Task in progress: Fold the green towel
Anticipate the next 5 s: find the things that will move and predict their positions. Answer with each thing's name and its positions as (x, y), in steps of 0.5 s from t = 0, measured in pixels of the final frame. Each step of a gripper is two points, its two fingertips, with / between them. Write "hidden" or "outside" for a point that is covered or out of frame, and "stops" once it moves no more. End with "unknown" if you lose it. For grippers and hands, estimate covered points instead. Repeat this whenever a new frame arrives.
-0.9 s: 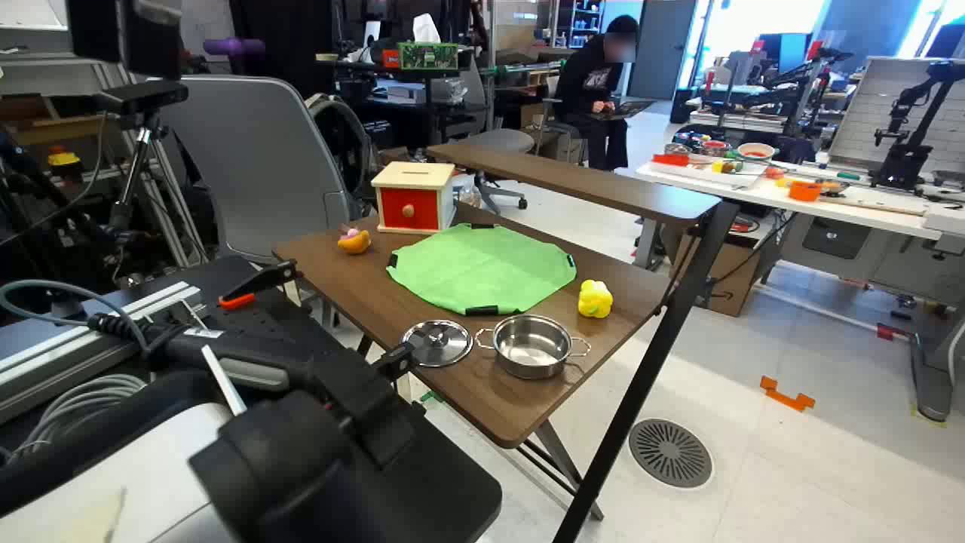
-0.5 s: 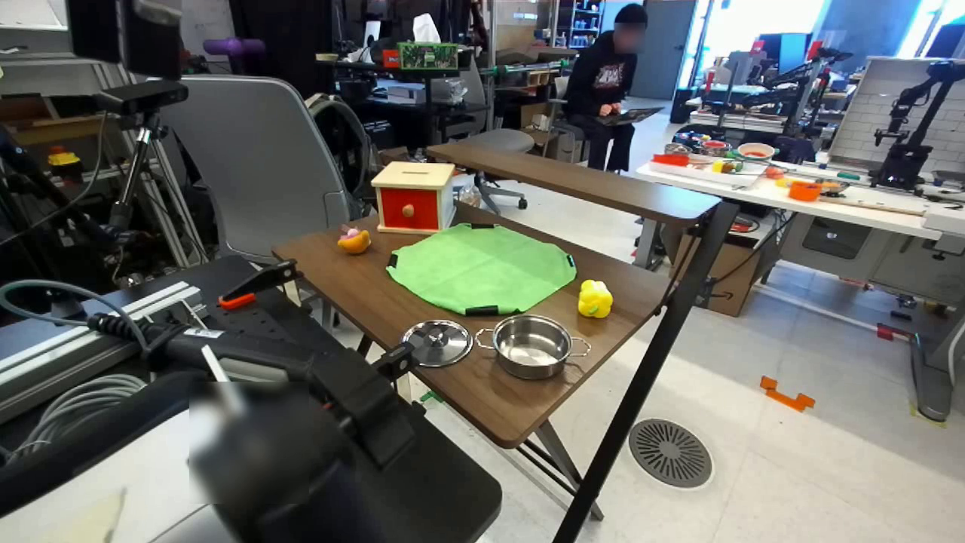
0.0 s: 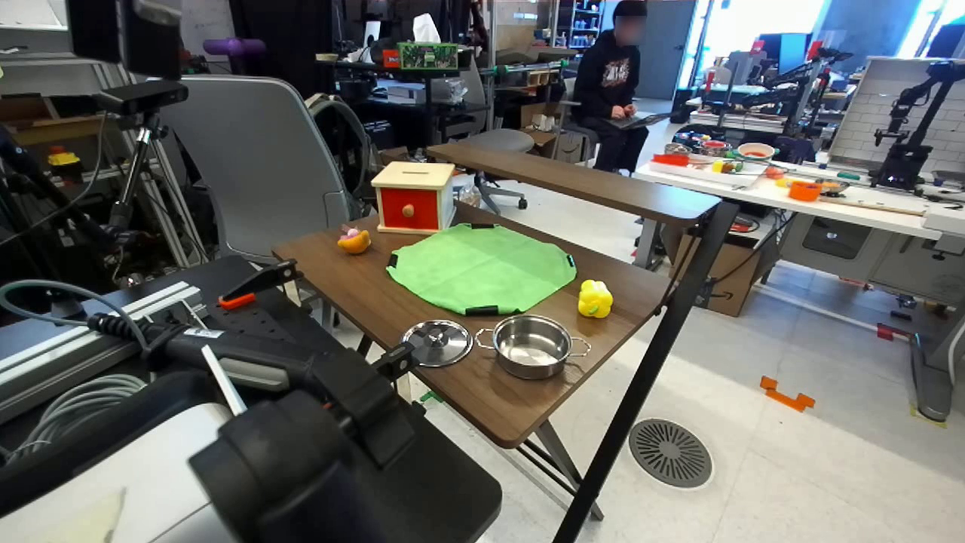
gripper: (150, 70)/(98, 57) (150, 70)/(98, 57) (150, 70)/(98, 57) (150, 70)/(98, 57) (169, 78)/(124, 66) (294, 134)/(263, 123) (382, 189)/(365, 164) (433, 245)/(424, 210) (453, 276)/(447, 243) (455, 284)/(451, 250) (467, 298)/(463, 263)

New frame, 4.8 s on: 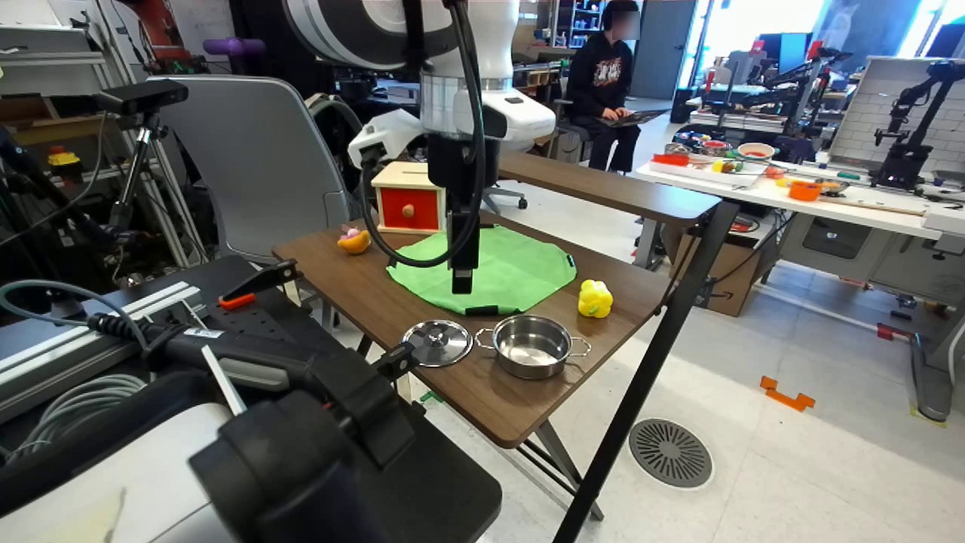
green towel: (481, 268) (481, 268) (481, 268) (481, 268) (482, 269) (483, 270) (486, 266) (491, 263) (497, 260) stops
gripper: (462, 291)/(459, 257) (472, 308)/(467, 275) (470, 316)/(464, 284) (476, 317)/(471, 285) (475, 324)/(472, 305) (477, 315)/(477, 313) (492, 293)/(492, 292) (505, 252)/(504, 251) (520, 242)/(520, 240) (524, 244)/(524, 242) (532, 266)/(531, 265)

